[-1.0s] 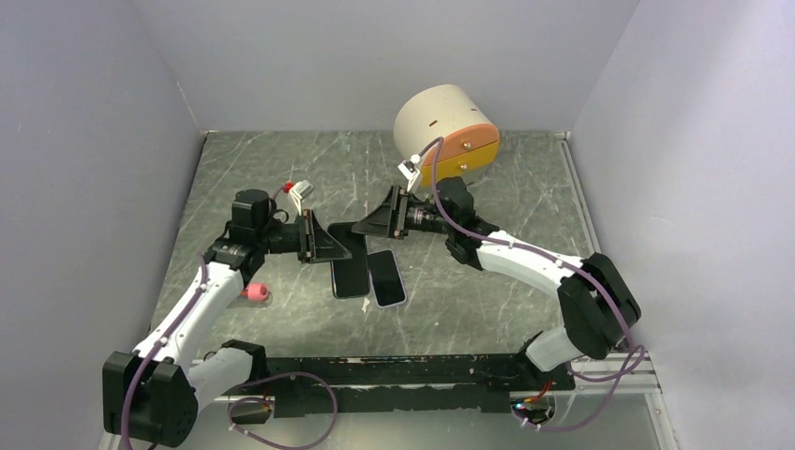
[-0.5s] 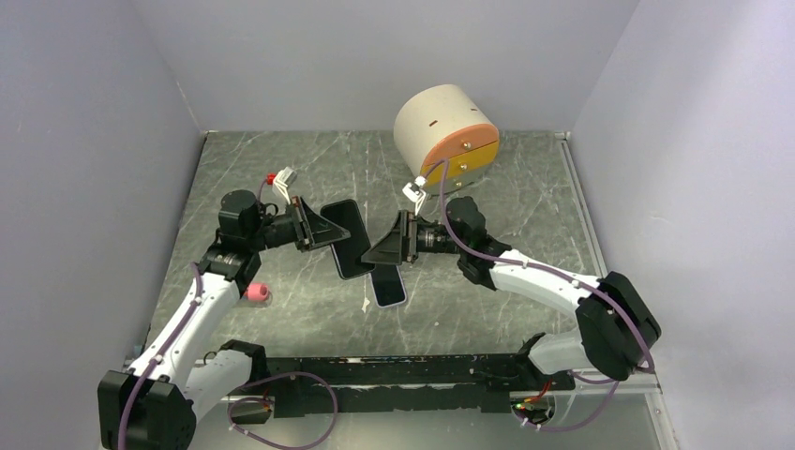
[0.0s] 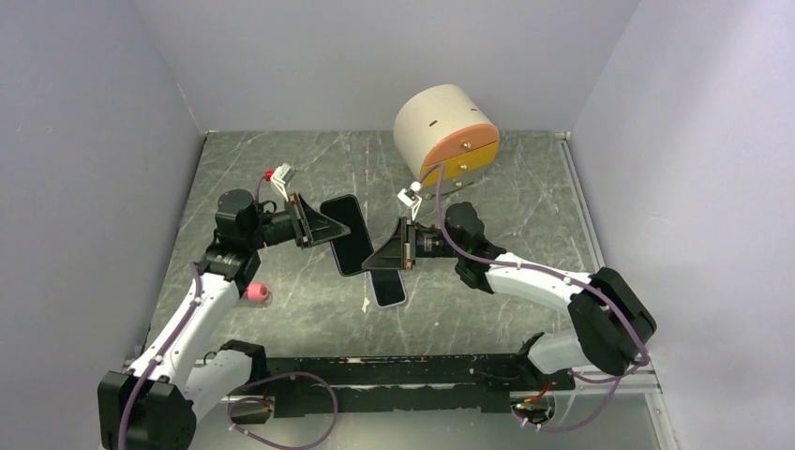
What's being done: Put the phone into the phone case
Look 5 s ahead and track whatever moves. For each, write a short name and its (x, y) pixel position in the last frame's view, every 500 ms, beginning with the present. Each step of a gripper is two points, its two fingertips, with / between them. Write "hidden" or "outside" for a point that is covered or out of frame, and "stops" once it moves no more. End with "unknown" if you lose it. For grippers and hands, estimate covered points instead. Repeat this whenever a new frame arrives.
black phone: (348, 235) (347, 232) (348, 226) (348, 227) (349, 232) (348, 239) (340, 261) (335, 276) stops
robot's left gripper: (349, 230)/(349, 230) (347, 233)/(350, 230) (347, 240)/(348, 239) (340, 249)/(347, 244) (342, 244)/(343, 243) (316, 247)/(339, 239) (262, 239)/(297, 231) (254, 240)/(290, 231) (260, 239)/(295, 232) (294, 233)/(322, 233) (300, 233)/(327, 233)
robot's right gripper: (363, 265)/(363, 265) (360, 259)/(361, 259) (359, 252)/(360, 252) (362, 249)/(362, 250) (361, 256)/(362, 256) (358, 266)/(360, 266) (340, 289)/(342, 290) (338, 293)/(346, 297) (341, 277)/(360, 283) (375, 241)/(408, 244) (413, 223)/(449, 225)

